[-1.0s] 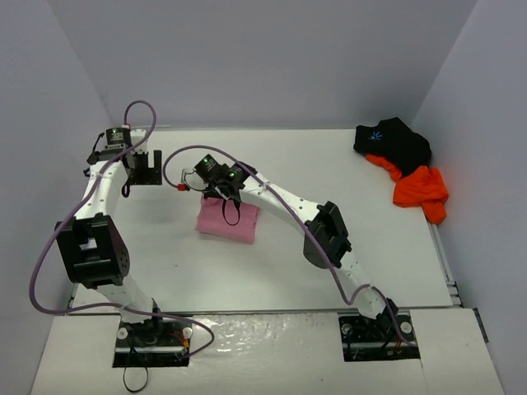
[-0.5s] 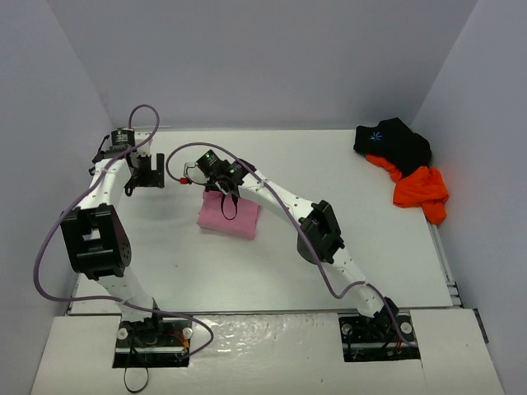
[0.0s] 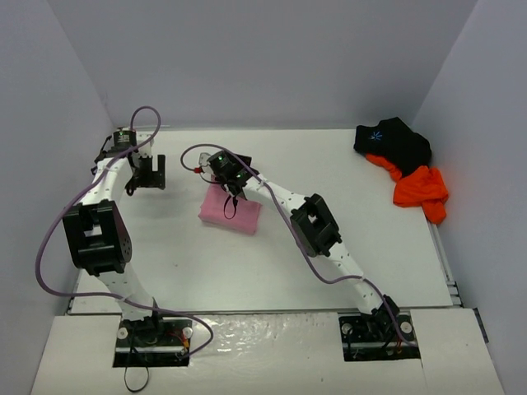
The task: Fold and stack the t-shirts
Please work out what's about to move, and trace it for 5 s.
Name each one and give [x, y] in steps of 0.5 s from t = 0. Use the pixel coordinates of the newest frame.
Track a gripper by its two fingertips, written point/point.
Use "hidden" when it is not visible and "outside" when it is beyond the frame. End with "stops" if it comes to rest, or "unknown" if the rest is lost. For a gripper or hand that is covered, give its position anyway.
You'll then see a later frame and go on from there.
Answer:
folded pink t-shirt: [231, 207] [232, 205] [233, 203] [230, 202] [230, 202] [230, 202] [229, 200] [202, 191] [172, 184] [161, 186] [160, 186]
robot's left gripper: [136, 188]/[163, 188] [136, 182]/[162, 181] [139, 178]/[164, 177] [140, 176]/[165, 175] [168, 154]/[190, 157] [227, 179]/[240, 181] [238, 200]/[247, 195] [206, 188]/[207, 188] [167, 175]/[169, 175] [177, 160]/[188, 163] [199, 158]/[201, 159]
robot's right gripper: [246, 170]/[248, 158] [245, 154]/[245, 152] [251, 190]/[252, 189] [249, 194]/[250, 193] [284, 153]/[285, 151] [334, 138]/[336, 137] [358, 133]/[360, 131] [357, 136]/[359, 134] [352, 137]/[355, 135] [352, 136]/[354, 134] [357, 136]/[360, 134]

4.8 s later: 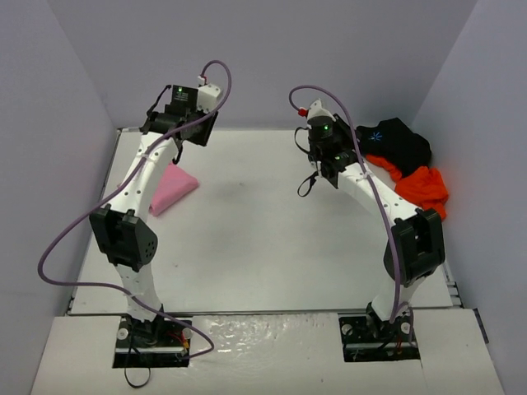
folded pink t-shirt: [161, 186] [158, 185] [148, 178] [137, 168] [136, 165] [135, 162] [136, 156] [137, 149] stops
robot's left gripper: [198, 135]/[206, 138] [196, 195]/[197, 196] [170, 202]/[171, 202] [139, 198]/[141, 199] [134, 209]/[136, 209] [121, 198]/[123, 198] [119, 188]/[121, 188] [127, 170]/[133, 171] [108, 175]/[115, 176] [113, 163]/[119, 163] [135, 144]/[144, 145]
robot's right gripper: [356, 134]/[359, 132] [356, 138]/[359, 136] [355, 142]/[358, 140] [354, 142]/[357, 140] [352, 142]/[355, 140] [350, 142]/[353, 141] [346, 148]/[348, 146] [344, 151]/[347, 149] [340, 153]/[342, 151] [338, 154]/[340, 151] [337, 159]/[340, 157]

